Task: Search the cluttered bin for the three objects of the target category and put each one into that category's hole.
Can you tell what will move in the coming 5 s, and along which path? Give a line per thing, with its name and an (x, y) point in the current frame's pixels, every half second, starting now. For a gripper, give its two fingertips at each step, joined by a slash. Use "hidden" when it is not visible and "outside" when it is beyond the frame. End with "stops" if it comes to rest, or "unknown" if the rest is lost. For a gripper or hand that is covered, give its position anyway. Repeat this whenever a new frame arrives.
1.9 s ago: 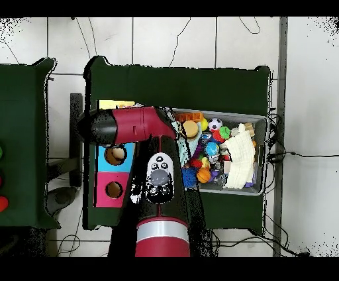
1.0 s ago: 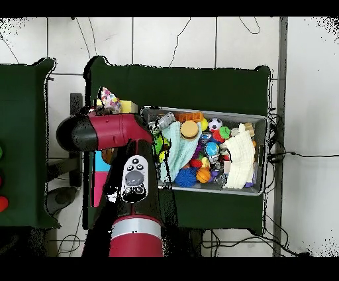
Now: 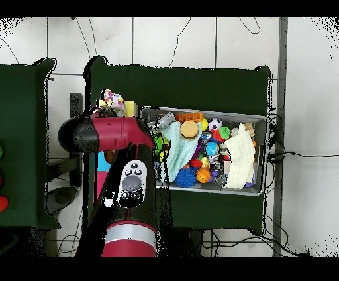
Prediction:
multicolored dotted cloth: (112, 106) (117, 107) (117, 109) (116, 111) (117, 111) (120, 112) (119, 112) (118, 112) hidden (118, 112) (118, 112)
gripper: (116, 113)/(116, 113) (122, 115)/(122, 115) (123, 114)/(124, 115) (119, 113)/(126, 116) (119, 113)/(126, 116) (117, 116)/(127, 120) (122, 117)/(133, 123) (124, 116)/(135, 121) (120, 94)/(132, 99) (129, 68)/(141, 74) (150, 67)/(161, 73)

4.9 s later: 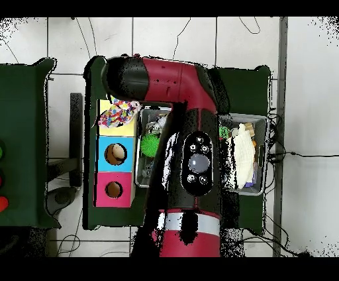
gripper: (148, 65)/(159, 72) (148, 76)/(159, 82) (134, 81)/(145, 87) (127, 84)/(138, 89) (127, 91)/(138, 96) (126, 98)/(137, 103) (126, 99)/(137, 104) (126, 104)/(137, 109) (124, 110)/(135, 115) (122, 111)/(132, 116) (117, 113)/(128, 118)

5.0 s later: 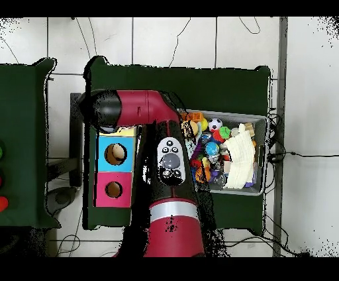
gripper: (117, 113)/(128, 118) (114, 117)/(125, 121) (117, 117)/(127, 120) (126, 116)/(128, 117) (128, 116)/(128, 116) (125, 118)/(125, 118) (119, 120)/(119, 120) (121, 118)/(121, 118) (122, 117)/(122, 117) (123, 115)/(123, 115) (123, 114)/(123, 114)

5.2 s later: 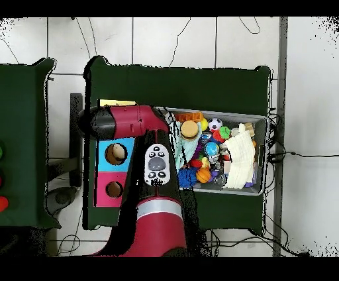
gripper: (123, 114)/(123, 114) (127, 112)/(127, 112) (127, 112)/(127, 112) (126, 113)/(126, 113) (123, 112)/(127, 114) (120, 112)/(127, 114) (120, 114)/(127, 115) (119, 115)/(126, 117) (118, 116)/(125, 118) (119, 116)/(127, 118) (124, 110)/(136, 114)

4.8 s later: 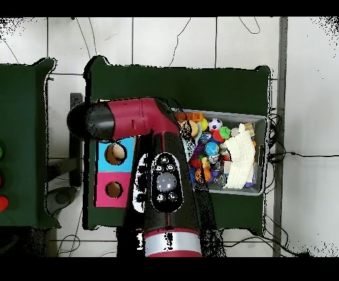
gripper: (123, 114)/(133, 117) (121, 106)/(133, 110) (106, 111)/(118, 115) (104, 117)/(114, 120) (116, 119)/(116, 119) (113, 120)/(113, 120) (102, 124)/(102, 124) (108, 123)/(108, 123) (108, 122)/(108, 122) (110, 118)/(110, 118) (115, 111)/(115, 111)

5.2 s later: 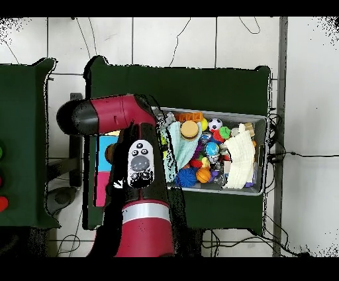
gripper: (115, 110)/(115, 110) (122, 109)/(122, 109) (140, 110)/(140, 110) (140, 113)/(140, 113) (123, 114)/(123, 114) (120, 110)/(120, 110) (122, 113)/(122, 113) (122, 119)/(122, 119) (122, 122)/(122, 122) (123, 120)/(123, 120) (123, 114)/(123, 114)

